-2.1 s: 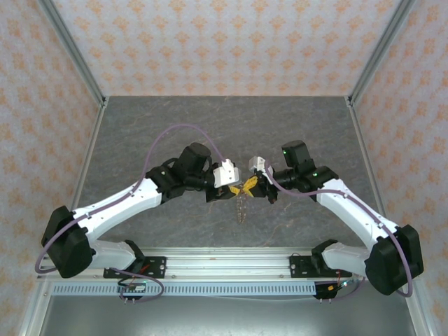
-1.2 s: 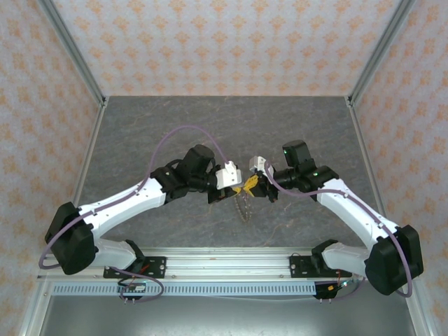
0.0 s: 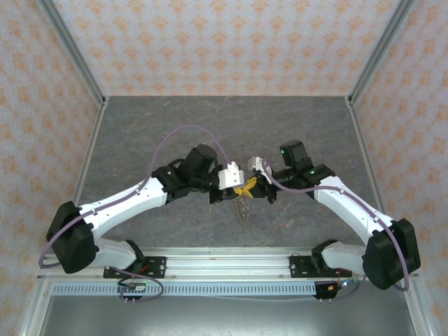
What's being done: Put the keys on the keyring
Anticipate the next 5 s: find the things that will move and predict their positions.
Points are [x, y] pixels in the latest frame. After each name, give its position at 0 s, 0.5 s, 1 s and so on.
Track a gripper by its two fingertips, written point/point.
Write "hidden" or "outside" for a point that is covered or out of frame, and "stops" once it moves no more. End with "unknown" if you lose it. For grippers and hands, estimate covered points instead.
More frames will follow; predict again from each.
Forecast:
metal keyring with chain: [242, 207] [241, 207] [239, 206] [238, 204] [239, 202] [240, 201] [240, 202] [240, 199] [238, 199] [242, 199] [242, 200]
robot's left gripper: [241, 188]/[242, 192] [239, 189]/[239, 191] [240, 190]/[240, 190] [239, 189]/[239, 189] [239, 189]/[239, 189] [240, 187]/[240, 187] [240, 185]/[240, 185] [239, 184]/[239, 186] [235, 176]/[237, 182] [236, 179]/[238, 185] [238, 182]/[239, 188]

